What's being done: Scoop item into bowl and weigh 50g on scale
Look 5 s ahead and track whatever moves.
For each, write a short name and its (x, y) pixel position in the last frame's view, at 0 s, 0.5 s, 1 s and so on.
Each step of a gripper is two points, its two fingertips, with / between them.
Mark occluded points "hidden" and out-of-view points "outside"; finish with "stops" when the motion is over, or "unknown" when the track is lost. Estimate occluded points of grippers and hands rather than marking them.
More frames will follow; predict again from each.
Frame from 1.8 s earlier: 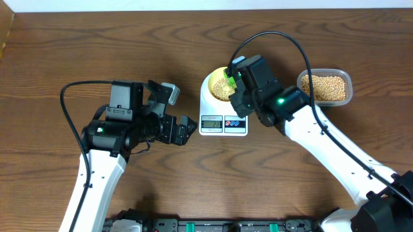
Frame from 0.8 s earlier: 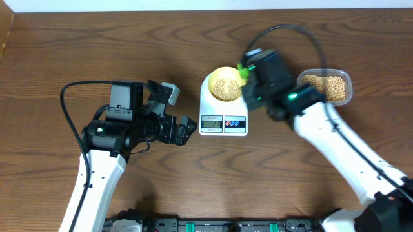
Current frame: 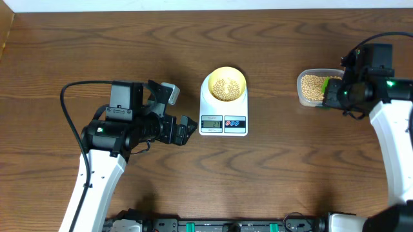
green plastic scoop: (329, 86) hidden hidden (325, 89) (322, 92) (321, 93) (322, 93) (324, 91) (328, 88) (336, 85) (326, 80)
robot's right gripper: (330, 97)/(330, 97) (333, 99)/(333, 99) (328, 96)/(328, 96) (328, 97)/(328, 97) (325, 100)/(325, 100) (322, 100)/(322, 100) (327, 102)/(327, 102) (333, 100)/(333, 100) (337, 99)/(337, 99) (349, 98)/(349, 98) (346, 93)/(346, 93)

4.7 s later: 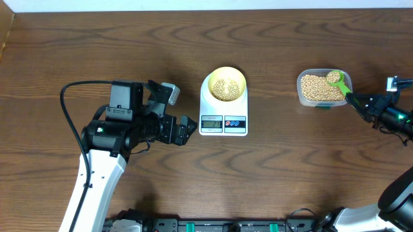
green plastic scoop: (339, 83) (317, 78) (294, 73) (271, 69) (248, 73) (234, 77) (234, 78) (234, 79) (235, 80) (234, 83) (233, 87)
robot's right gripper: (348, 95)/(348, 95) (336, 92)/(336, 92) (308, 89)/(308, 89) (280, 77)/(280, 77) (254, 82)/(254, 82) (239, 87)/(239, 87) (239, 90)/(239, 90) (240, 88)/(240, 88) (241, 89)/(241, 89) (242, 91)/(242, 91) (242, 101)/(242, 101)

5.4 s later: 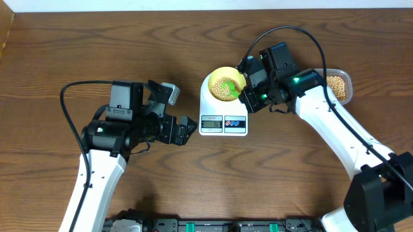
green plastic scoop: (232, 90) (230, 84) (229, 78) (227, 72) (225, 67) (282, 72) (333, 78) (341, 84) hidden hidden hidden
robot's right gripper: (241, 98)/(241, 98) (244, 87)/(244, 87) (240, 87)/(240, 87) (241, 84)/(241, 84) (235, 76)/(235, 76) (304, 73)/(304, 73) (336, 90)/(336, 90) (342, 97)/(342, 97) (340, 95)/(340, 95) (333, 90)/(333, 90) (330, 92)/(330, 92)

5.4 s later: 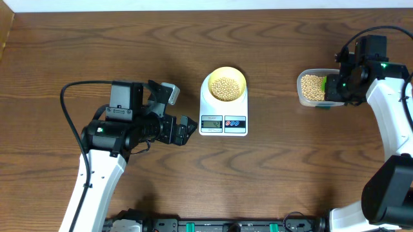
green plastic scoop: (328, 86) (329, 86) (326, 86) (322, 87) (319, 87) (319, 89) (320, 91) (322, 91) (327, 88) (332, 86) (334, 88)
robot's right gripper: (331, 93)/(331, 93) (332, 93)/(332, 93) (331, 94)/(331, 94) (320, 96)/(320, 96) (318, 95)/(318, 95) (323, 94)/(323, 94) (321, 98)/(321, 98) (327, 98)/(327, 98) (338, 95)/(338, 95) (338, 97)/(338, 97) (344, 97)/(344, 97)

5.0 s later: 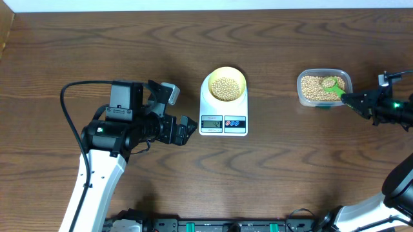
green plastic scoop: (334, 88) (333, 85) (324, 82) (301, 80) (278, 77) (256, 69) (242, 72) (232, 75) (230, 75) (229, 77) (230, 79)
robot's right gripper: (344, 97)/(344, 97) (342, 96)/(342, 96) (342, 91)/(342, 91) (320, 88)/(320, 88) (291, 88)/(291, 88) (269, 78)/(269, 78) (252, 78)/(252, 78) (242, 83)/(242, 83) (241, 83)/(241, 83) (241, 85)/(241, 85) (241, 88)/(241, 88)

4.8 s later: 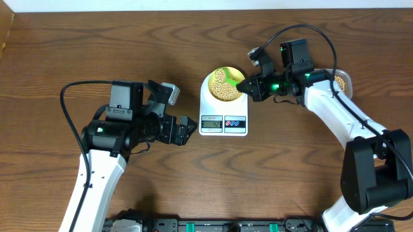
green plastic scoop: (228, 79) (232, 80) (234, 79) stops
robot's right gripper: (239, 87)/(239, 87) (242, 90)/(242, 90) (245, 87)/(245, 87) stops

